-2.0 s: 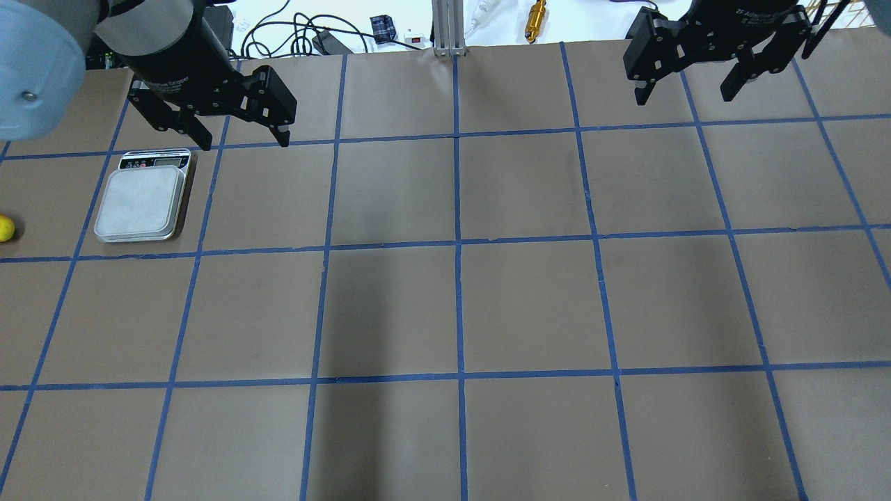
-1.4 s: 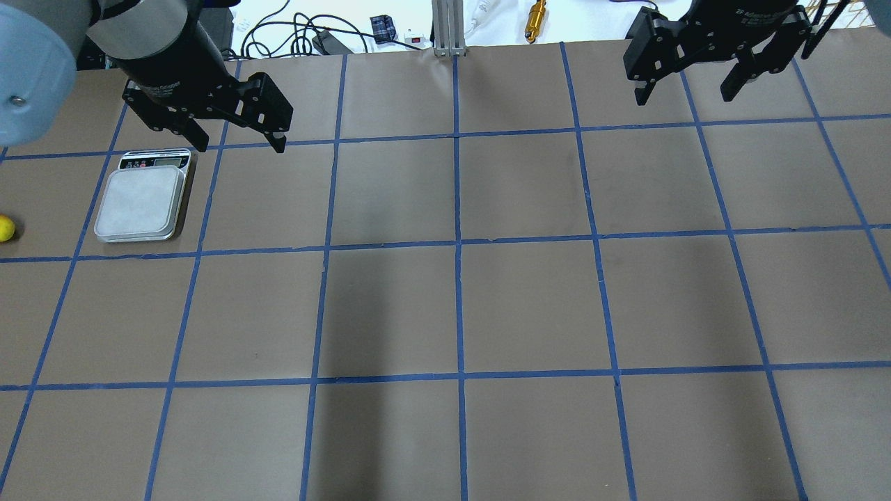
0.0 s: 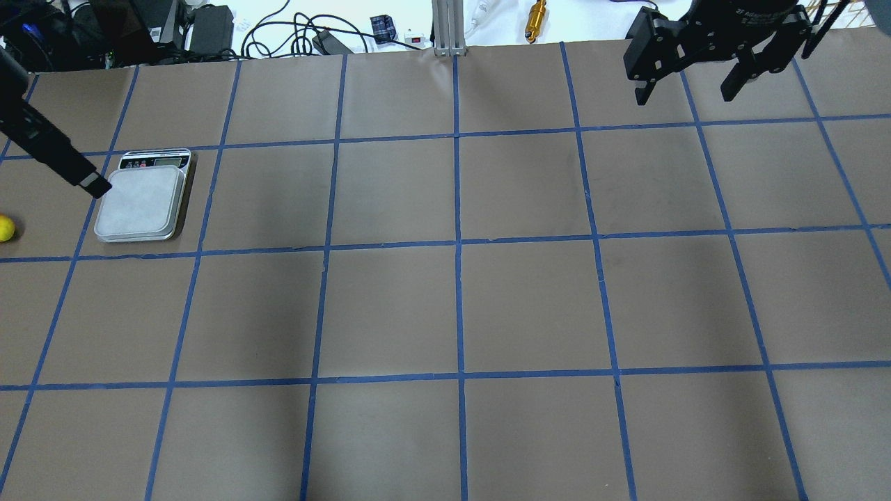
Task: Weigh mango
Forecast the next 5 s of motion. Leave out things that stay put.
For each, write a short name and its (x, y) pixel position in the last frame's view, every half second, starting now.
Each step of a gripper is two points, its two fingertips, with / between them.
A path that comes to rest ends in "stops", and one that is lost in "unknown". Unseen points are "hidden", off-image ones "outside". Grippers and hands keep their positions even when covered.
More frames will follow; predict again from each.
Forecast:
red-yellow mango: (1, 228) (1, 228) (1, 228) (1, 228) (1, 228) (1, 228) (1, 228) (1, 228) (1, 228) (1, 222) (0, 209)
robot's left gripper: (64, 159)/(103, 192) outside outside outside outside outside outside outside (4, 211)/outside (6, 215)/outside outside

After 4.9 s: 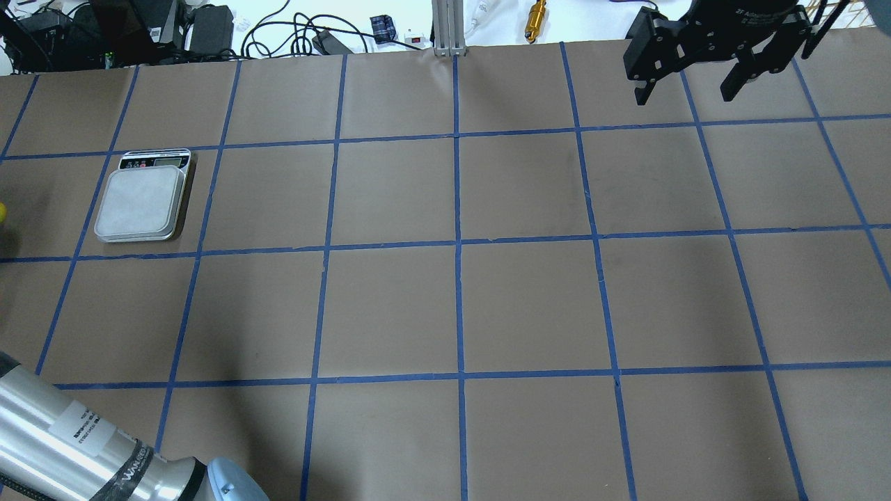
red-yellow mango: (0, 212) (7, 196) (49, 184) (99, 182) (129, 183) stops
robot's left gripper: outside (9, 197)/(1, 223) (70, 183)/(62, 209) (127, 176)/(123, 201) (144, 184)/(142, 209) (136, 170)/(132, 210) (109, 156)/(105, 199) (53, 145)/(49, 194) (8, 161)/(14, 212) (48, 153)/(81, 195) (142, 153)/(197, 180)

